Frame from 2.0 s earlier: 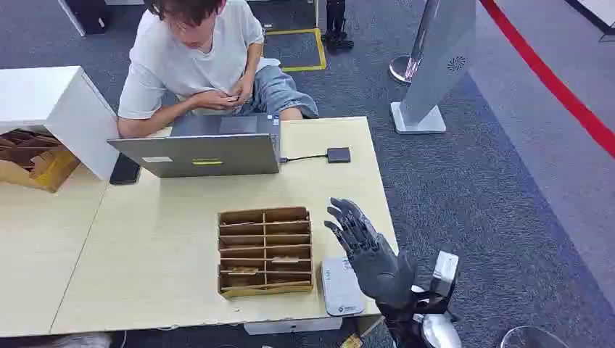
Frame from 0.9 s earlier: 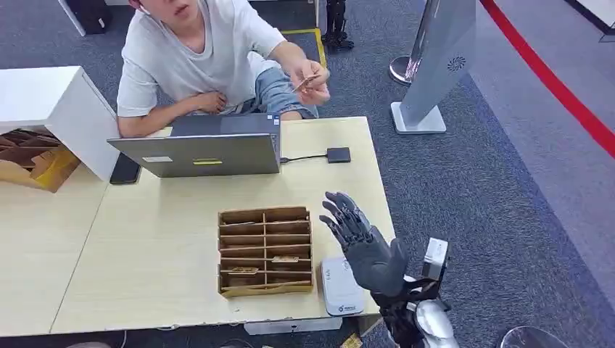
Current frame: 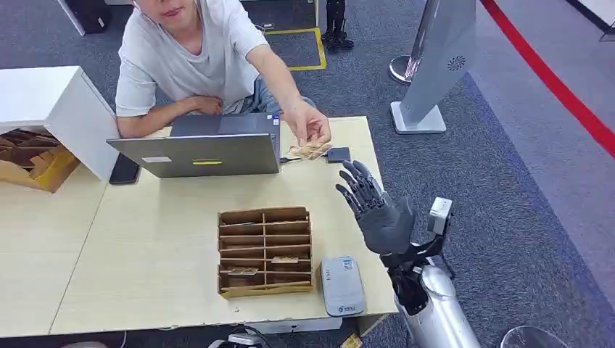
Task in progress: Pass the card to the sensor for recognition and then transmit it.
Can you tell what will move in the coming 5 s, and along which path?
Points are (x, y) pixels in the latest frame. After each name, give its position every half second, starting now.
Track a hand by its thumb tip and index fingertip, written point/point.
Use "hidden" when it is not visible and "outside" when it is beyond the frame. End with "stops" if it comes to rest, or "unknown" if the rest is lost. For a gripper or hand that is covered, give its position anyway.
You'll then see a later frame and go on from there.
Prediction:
yellow printed card: (310, 151) (311, 153) (305, 148) (305, 132) (301, 131) (296, 133) (290, 136) (289, 134) (289, 135) (296, 144) (304, 154)
right robot hand: (406, 197)/(356, 162) (418, 195)/(367, 157) (445, 192)/(395, 155) (479, 215)/(428, 171) (492, 228)/(440, 179) (499, 239)/(447, 186) (506, 249)/(454, 192) (516, 254)/(460, 196) (522, 260)/(468, 200) (535, 269)/(481, 206) (548, 279)/(494, 212)
human hand on the right: (303, 144)/(321, 142) (304, 148)/(323, 145) (298, 144)/(313, 143) (299, 132)/(312, 130) (295, 131)/(308, 130) (290, 133)/(302, 132) (284, 135)/(297, 134) (283, 133)/(296, 132) (285, 134)/(298, 133) (294, 143)/(306, 142) (302, 152)/(313, 152)

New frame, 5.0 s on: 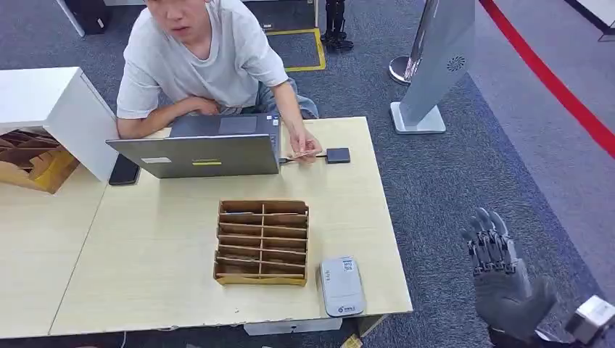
yellow printed card: (304, 154) (304, 155) (307, 120) (312, 147) (327, 174) (353, 199) (375, 207) (381, 205) (379, 196) (375, 206) (361, 231)
right robot hand: (548, 279)/(494, 212) (540, 280)/(484, 213) (510, 281)/(455, 213) (468, 275)/(434, 200) (403, 260)/(421, 181) (373, 224)/(411, 156) (386, 222)/(392, 156) (381, 217)/(387, 157) (382, 205)/(380, 190) (378, 212)/(375, 203) (366, 235)/(365, 223)
human hand on the right: (302, 152)/(313, 152) (303, 151)/(314, 151) (303, 119)/(313, 123) (305, 143)/(316, 142) (316, 164)/(326, 165) (341, 182)/(351, 186) (365, 186)/(375, 192) (375, 186)/(385, 189) (375, 180)/(391, 182) (356, 173)/(374, 176) (306, 147)/(318, 151)

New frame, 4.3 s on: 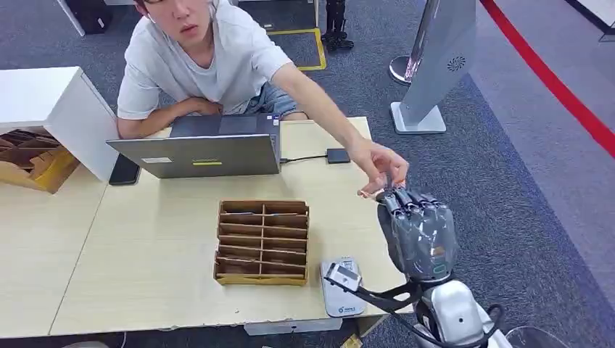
yellow printed card: (381, 195) (367, 221) (353, 247) (339, 273) (344, 274) (348, 275) stops
right robot hand: (382, 203)/(380, 195) (371, 226)/(369, 215) (359, 248)/(358, 236) (348, 271)/(348, 256) (353, 272)/(355, 256) (357, 273)/(362, 257) (359, 276)/(365, 261) (356, 277)/(362, 264) stops
human hand on the right: (377, 184)/(396, 186) (326, 157)/(341, 161) (275, 131)/(285, 137) (225, 105)/(230, 112) (229, 105)/(230, 114) (231, 105)/(228, 114) (228, 106)/(222, 114) (227, 107)/(217, 112) (226, 106)/(216, 112) (225, 104)/(217, 112) (228, 103)/(226, 113)

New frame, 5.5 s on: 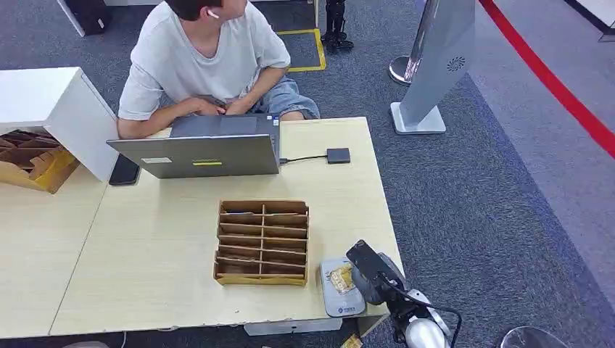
yellow printed card: (348, 277) (347, 277) (346, 278) (345, 278) (345, 272) (343, 260) (341, 243) (340, 226) (347, 208) (353, 194) (346, 182)
right robot hand: (355, 272)/(360, 261) (353, 273)/(359, 262) (351, 273)/(357, 262) (351, 273)/(357, 262) (350, 267)/(356, 256) (348, 257)/(354, 245) (348, 242)/(352, 228) (349, 225)/(350, 210) (353, 211)/(353, 197) (356, 199)/(355, 187) (347, 201)/(348, 181)
human hand on the right: (228, 104)/(225, 113) (227, 103)/(224, 113) (225, 103)/(222, 113) (223, 102)/(220, 112) (221, 103)/(219, 112) (224, 106)/(228, 113) (263, 102)/(267, 120) (310, 95)/(312, 128) (338, 130)/(340, 157) (356, 169)/(356, 187) (349, 172)/(346, 183)
human hand on the left: (215, 102)/(224, 111) (215, 102)/(224, 109) (215, 102)/(224, 108) (214, 102)/(223, 107) (213, 102)/(221, 108) (209, 103)/(218, 110) (206, 103)/(212, 112) (202, 103)/(205, 113) stops

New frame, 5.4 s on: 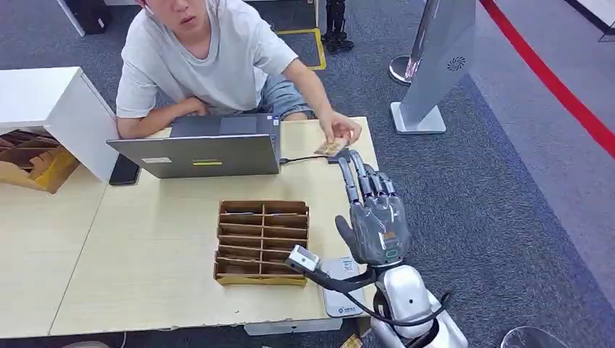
yellow printed card: (332, 146) (246, 92) (235, 100) (231, 102) (229, 103) (227, 102) hidden hidden hidden hidden hidden
right robot hand: (339, 219)/(341, 159) (335, 221)/(337, 162) (318, 236)/(323, 171) (298, 253)/(306, 182) (288, 263)/(294, 189) (290, 264)/(293, 193) (293, 263)/(293, 200) (295, 261)/(292, 211) (295, 258)/(292, 236) (291, 262)/(286, 227) (283, 264)/(278, 229)
human hand on the right: (331, 140)/(347, 140) (253, 87)/(256, 93) (240, 96)/(239, 102) (231, 95)/(233, 103) (227, 93)/(230, 104) (225, 91)/(229, 104) (230, 96)/(235, 110) (242, 108)/(247, 123) stops
human hand on the left: (202, 102)/(205, 112) (228, 100)/(233, 106) (228, 95)/(236, 102) (227, 96)/(235, 107) (229, 96)/(232, 110) (230, 93)/(229, 110) (227, 93)/(233, 109) (223, 93)/(239, 106) stops

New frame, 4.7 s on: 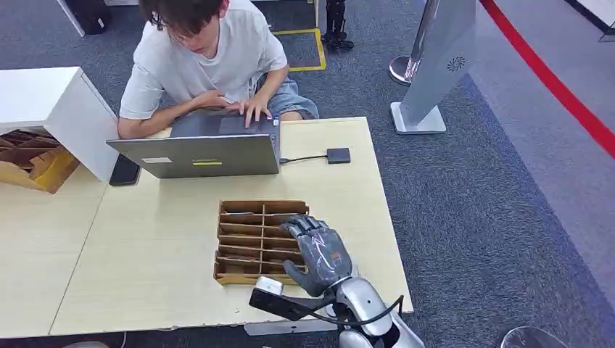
yellow printed card: (284, 252) (284, 252) (284, 252) (284, 252) (284, 252) (284, 252) (284, 252) (283, 254) (281, 250) (276, 240) (271, 228)
right robot hand: (286, 263)/(282, 227) (282, 265)/(275, 230) (280, 267)/(273, 234) (280, 268)/(274, 236) (281, 267)/(275, 234) (282, 267)/(276, 234) (283, 262)/(277, 236) (283, 258)/(281, 248) (281, 253)/(279, 244) (279, 245)/(278, 235) (277, 236)/(276, 225)

